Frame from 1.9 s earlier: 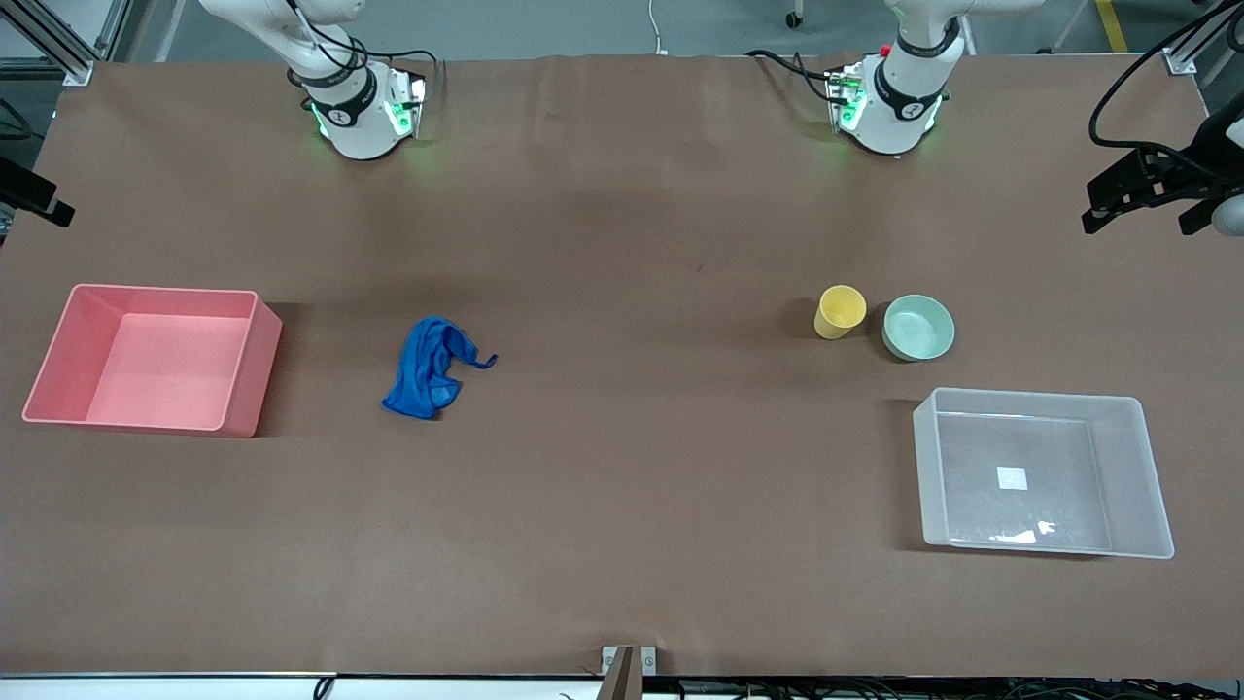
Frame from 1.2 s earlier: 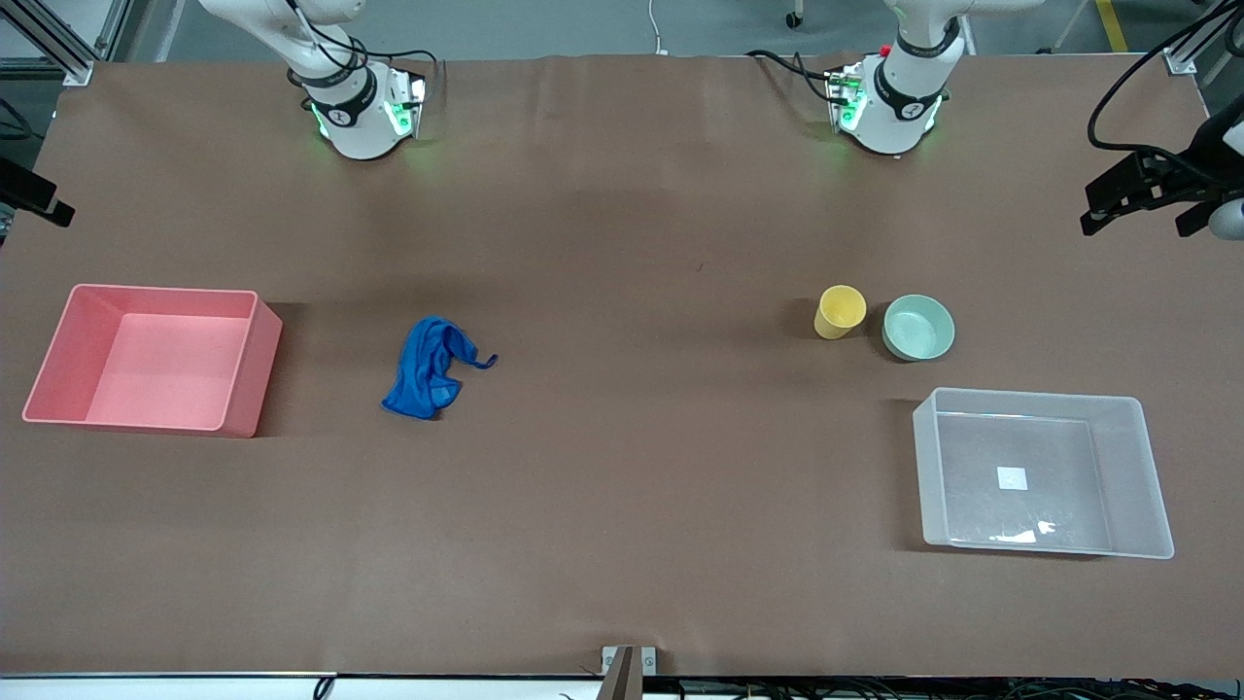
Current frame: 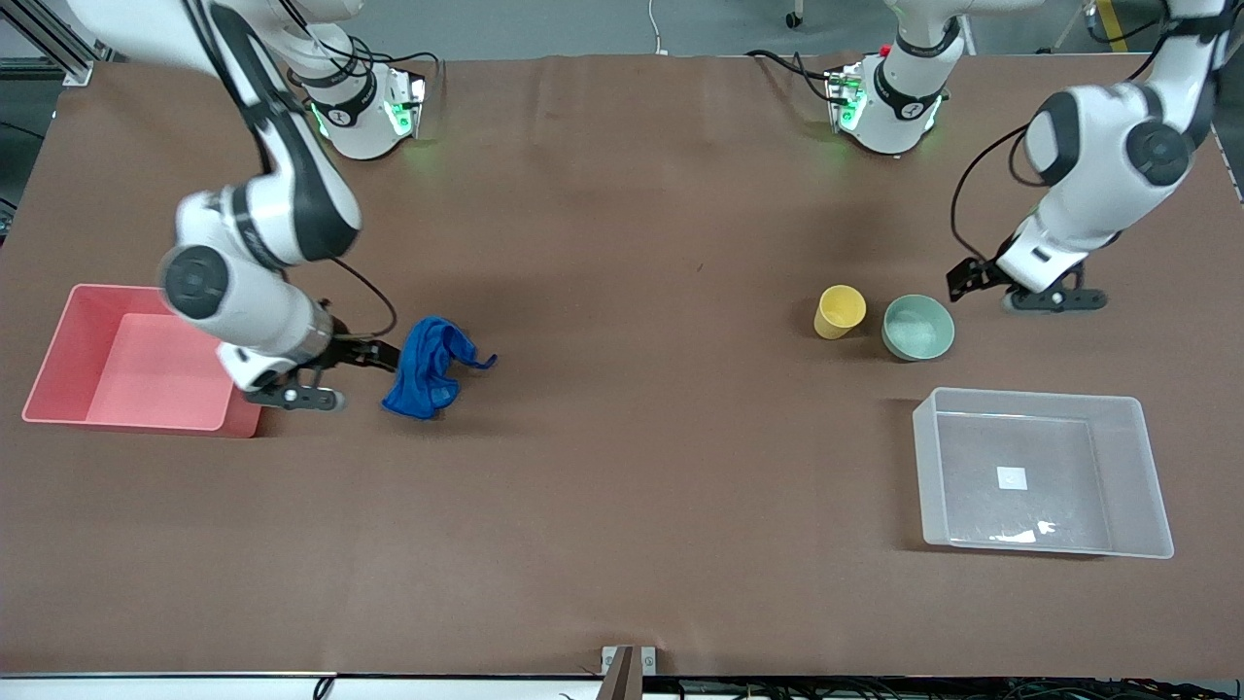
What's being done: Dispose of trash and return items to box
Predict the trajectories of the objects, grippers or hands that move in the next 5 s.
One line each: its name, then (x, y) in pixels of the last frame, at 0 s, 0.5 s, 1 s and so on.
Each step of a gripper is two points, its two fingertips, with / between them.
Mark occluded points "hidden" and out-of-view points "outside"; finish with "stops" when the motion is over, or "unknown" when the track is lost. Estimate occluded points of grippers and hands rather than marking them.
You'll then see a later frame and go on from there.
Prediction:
blue cloth: (432, 367) (432, 367) (433, 367) (426, 365) (324, 345) (146, 326) (167, 340) (189, 356) stops
green bowl: (917, 327) (917, 327) (919, 328) (943, 311) (1002, 352) (1022, 446) (1006, 471) (994, 474) stops
robot's left gripper: (955, 297)/(1007, 297) (924, 326)/(969, 326) (933, 334)/(949, 334) (961, 315)/(963, 315) (1036, 361)/(1038, 361) (1056, 457)/(1058, 457) (1037, 485)/(1039, 485) (1012, 477)/(1031, 478) (1035, 461)/(1092, 469) (985, 338)/(1053, 345) (891, 278)/(951, 283)
robot's right gripper: (331, 360)/(386, 365) (385, 366)/(433, 371) (401, 367)/(440, 370) (410, 367)/(419, 368) (303, 340)/(314, 343) (99, 324)/(109, 326) (118, 344)/(127, 345) (144, 346)/(177, 349) (39, 326)/(105, 335) outside/(41, 276) outside/(30, 239)

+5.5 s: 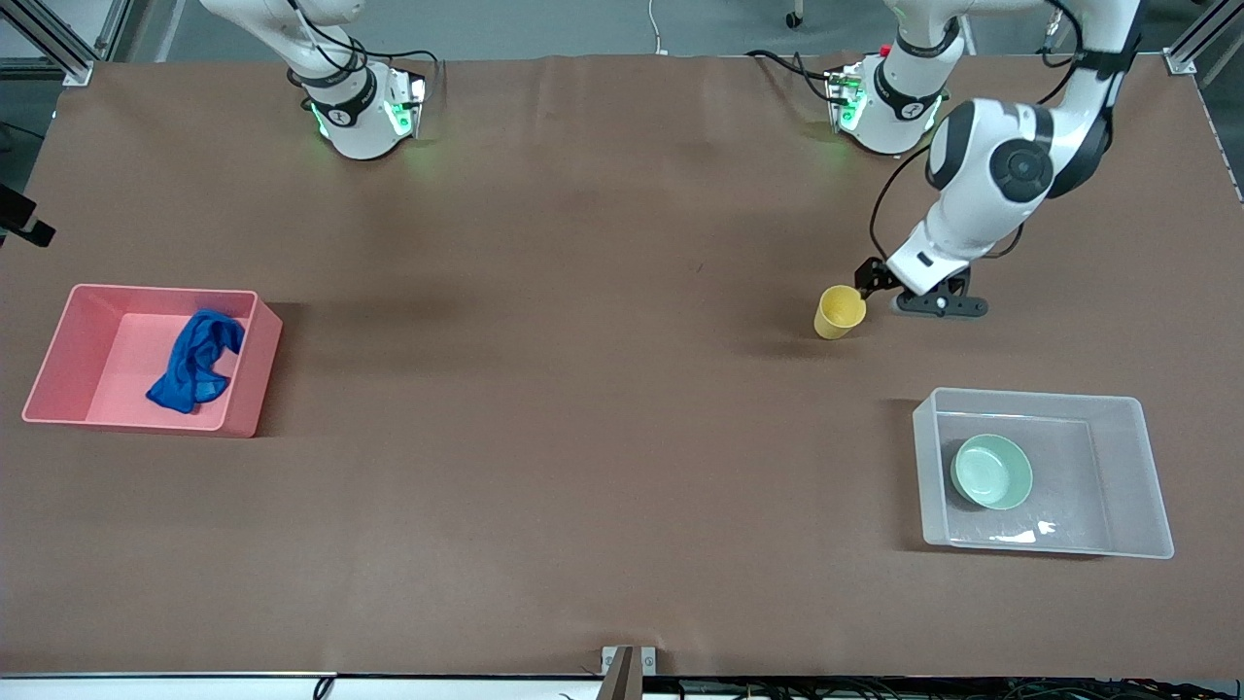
yellow cup: (840, 311) (840, 311) (842, 312) (900, 334) (1011, 408) (1017, 456) (1006, 462) stops
robot's left gripper: (865, 295)/(915, 299) (843, 309)/(878, 313) (859, 315)/(860, 315) (921, 331)/(923, 331) (1038, 416)/(1041, 416) (1034, 462)/(1036, 462) (1015, 468)/(1034, 469) (1073, 449)/(1143, 455) (1059, 289)/(1141, 296) (1086, 219)/(1176, 225) (1085, 224)/(1174, 225)

